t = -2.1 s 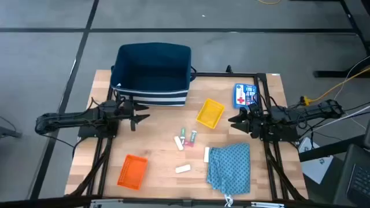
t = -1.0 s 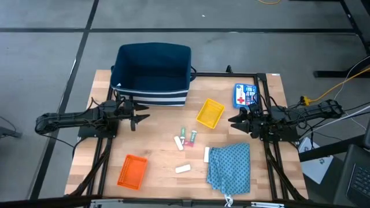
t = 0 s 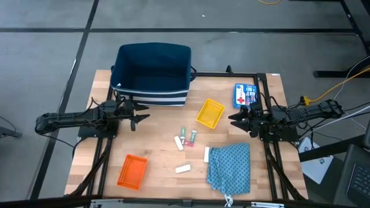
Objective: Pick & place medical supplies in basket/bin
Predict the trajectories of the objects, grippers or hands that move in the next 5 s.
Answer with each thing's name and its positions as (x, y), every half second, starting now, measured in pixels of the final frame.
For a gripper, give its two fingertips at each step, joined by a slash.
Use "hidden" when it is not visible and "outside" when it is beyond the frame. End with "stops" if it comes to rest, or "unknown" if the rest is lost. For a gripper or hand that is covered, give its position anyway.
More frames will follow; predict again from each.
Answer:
robot's left gripper: (149, 107)/(150, 113) (149, 107)/(150, 113) (149, 104)/(150, 110) (141, 89)/(143, 95) (141, 89)/(142, 93) (147, 106)/(143, 109) (152, 123)/(149, 124) (165, 132)/(165, 138) (180, 137)/(179, 145) (184, 139)/(180, 146) (181, 140)/(177, 146)
robot's right gripper: (231, 123)/(228, 117) (230, 113)/(229, 109) (234, 99)/(234, 99) (235, 97)/(234, 99) (233, 99)/(233, 100) (233, 100)/(233, 100) (233, 100)/(233, 99) (231, 103)/(231, 103) (227, 115)/(228, 113) stops

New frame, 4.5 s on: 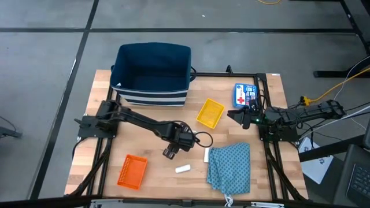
white gauze roll: hidden hidden hidden (178, 144) (150, 154) hidden (139, 176) (138, 171) stops
robot's left gripper: (184, 139)/(180, 146) (181, 140)/(177, 146) (173, 149)/(172, 150) (174, 142)/(175, 143) (155, 148)/(157, 150) (140, 168)/(142, 169) (139, 179)/(141, 180) (136, 170)/(138, 171) (136, 168)/(140, 170) (147, 154)/(153, 156) (172, 132)/(176, 137)

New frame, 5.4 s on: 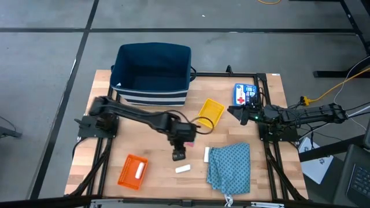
white gauze roll: (183, 169) (183, 169) (182, 169) (178, 168) (170, 167) (154, 166) (139, 165) (131, 169) (133, 171) stops
robot's left gripper: (184, 145)/(185, 151) (193, 160)/(195, 166) (187, 165)/(190, 171) (183, 163)/(185, 167) (183, 159)/(184, 161) (168, 143)/(170, 144) (141, 153)/(142, 154) (136, 161)/(138, 162) (137, 166)/(139, 167) (134, 166)/(139, 169) (156, 144)/(160, 148)
robot's right gripper: (227, 110)/(229, 107) (226, 117)/(227, 114) (226, 119)/(227, 115) (226, 118)/(227, 114) (226, 116)/(227, 113) (227, 114)/(228, 111) (228, 107)/(230, 106) stops

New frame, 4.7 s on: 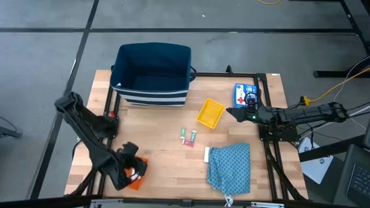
white gauze roll: (206, 154) (206, 154) (206, 154) (206, 154) (206, 154) (205, 154) (200, 152) (195, 150) stops
robot's left gripper: (142, 159)/(147, 162) (171, 129)/(175, 132) (191, 134)/(195, 137) (205, 143)/(210, 145) (206, 149)/(211, 151) (201, 151)/(206, 153) (201, 145)/(206, 148) (204, 141)/(209, 143) (197, 149)/(203, 151) (193, 151)/(199, 153) (193, 153)/(198, 155)
robot's right gripper: (226, 109)/(228, 109) (226, 109)/(228, 109) (226, 110)/(228, 109) (225, 117)/(226, 115) stops

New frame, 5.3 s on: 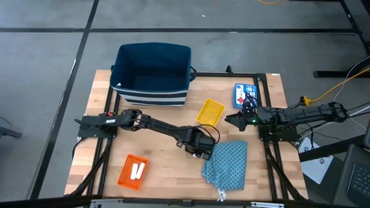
white gauze roll: (195, 150) hidden hidden hidden (138, 176) (137, 171) (136, 161) (133, 166) (136, 173) stops
robot's left gripper: (196, 153)/(198, 154) (185, 132)/(187, 133) (161, 147)/(163, 148) (147, 176)/(149, 177) (140, 179)/(142, 180) (140, 176)/(142, 178) (137, 169)/(138, 170) (130, 169)/(132, 171) (133, 168)/(137, 171) (147, 152)/(150, 156) (170, 123)/(172, 129)
robot's right gripper: (225, 120)/(226, 117) (225, 117)/(226, 115) (225, 114)/(227, 113) stops

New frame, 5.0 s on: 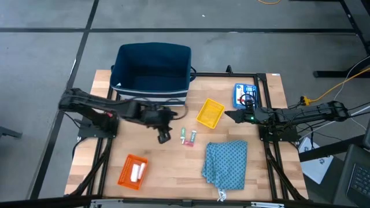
small pink tube: (188, 143) (188, 143) (188, 143) (188, 143) (188, 143) (188, 143) (196, 136) (204, 126) (209, 118) (210, 113) (210, 109)
robot's left gripper: (170, 123)/(172, 129) (187, 136)/(186, 142) (188, 138)/(187, 143) (188, 138)/(187, 144) (187, 141)/(186, 146) (186, 142)/(185, 148) (193, 137)/(193, 141) (204, 123)/(204, 126) (206, 118)/(206, 121) (207, 108)/(208, 111) (209, 108)/(210, 111)
robot's right gripper: (225, 112)/(227, 112) (225, 112)/(227, 112) (224, 113)/(227, 112) (224, 114)/(227, 112) (224, 113)/(227, 112) (224, 113)/(227, 112) (225, 108)/(225, 108) (239, 109)/(233, 107) (291, 138)/(279, 131) (281, 140)/(269, 133) (260, 134)/(251, 127)

